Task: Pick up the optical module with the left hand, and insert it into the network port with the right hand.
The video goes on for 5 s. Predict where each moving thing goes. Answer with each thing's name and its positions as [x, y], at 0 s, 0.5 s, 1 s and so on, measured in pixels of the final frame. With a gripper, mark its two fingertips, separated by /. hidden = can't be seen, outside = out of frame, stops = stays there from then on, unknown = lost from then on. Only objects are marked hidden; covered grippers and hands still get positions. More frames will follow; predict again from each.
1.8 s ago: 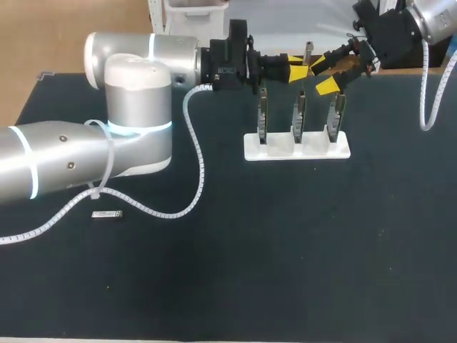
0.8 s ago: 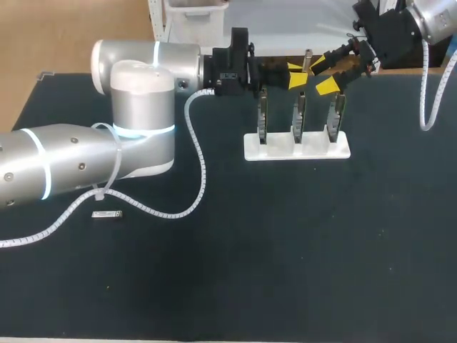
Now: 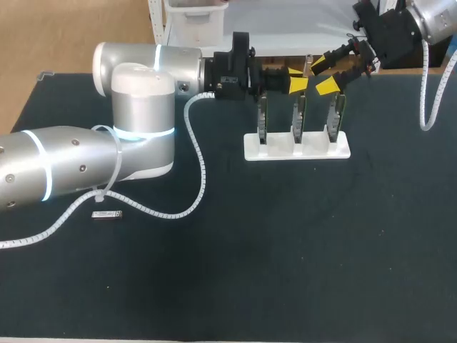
robot's left gripper: [305, 80]/[306, 83] [305, 79]/[306, 83] [305, 79]/[306, 83] [305, 79]/[306, 83] [305, 79]/[306, 83] [305, 79]/[306, 83] [305, 80]/[306, 83] [303, 74]/[307, 93] [292, 78]/[298, 102] [290, 81]/[295, 108] [289, 83]/[295, 110]
robot's right gripper: [319, 91]/[313, 73] [319, 91]/[313, 73] [321, 77]/[315, 56] [314, 78]/[308, 54] [310, 76]/[303, 53] [307, 70]/[303, 56] [306, 65]/[305, 62] stops

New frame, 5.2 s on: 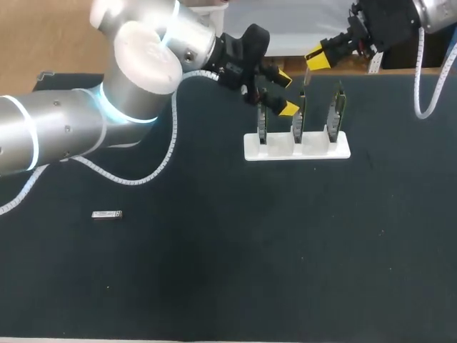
silver optical module: [309, 71] [309, 71] [309, 73] [306, 75] [304, 77] stops
robot's right gripper: [308, 66]/[307, 62] [309, 66]/[308, 63] [308, 67]/[307, 63] [305, 71]/[304, 67] [303, 74]/[301, 70] stops

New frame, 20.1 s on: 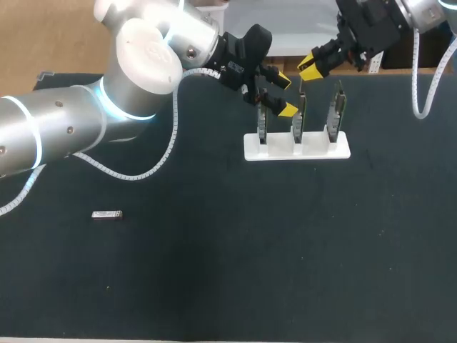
silver optical module: [302, 81] [302, 81] [302, 83] [302, 84] [302, 86] [302, 87] [303, 88] [303, 91] [302, 95] [302, 99] [302, 99]
robot's right gripper: [302, 76]/[301, 72] [302, 77]/[300, 73] [302, 80]/[301, 75] [303, 83]/[302, 79] [303, 80]/[298, 59] [305, 72]/[302, 58] [303, 69]/[303, 69] [302, 77]/[302, 77] [302, 84]/[302, 83] stops

